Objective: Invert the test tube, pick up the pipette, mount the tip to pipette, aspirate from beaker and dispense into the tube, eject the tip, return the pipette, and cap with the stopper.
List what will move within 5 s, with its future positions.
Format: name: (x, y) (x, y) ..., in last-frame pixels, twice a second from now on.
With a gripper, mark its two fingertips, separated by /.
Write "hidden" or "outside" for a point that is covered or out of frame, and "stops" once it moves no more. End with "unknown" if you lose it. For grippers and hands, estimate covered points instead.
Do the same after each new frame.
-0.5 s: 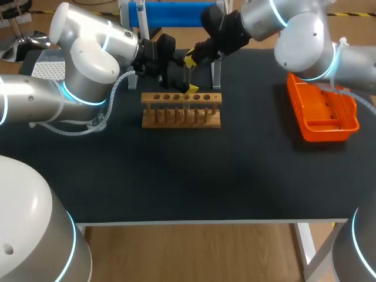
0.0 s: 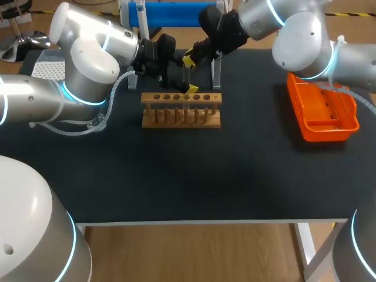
robot's left gripper: (194, 68)/(198, 88) (194, 68)/(198, 88) (194, 68)/(198, 88) (194, 68)/(198, 88) (194, 68)/(198, 88) (194, 68)/(198, 88) (190, 67)/(194, 87) (173, 66)/(180, 86) stops
robot's right gripper: (183, 62)/(184, 58) (183, 63)/(184, 59) (183, 67)/(184, 64) (185, 70)/(188, 63) (190, 73)/(194, 53) (203, 71)/(201, 50) (203, 76)/(200, 53) (200, 73)/(197, 50) (191, 68)/(188, 49) (181, 57)/(180, 54) (179, 56)/(179, 56)

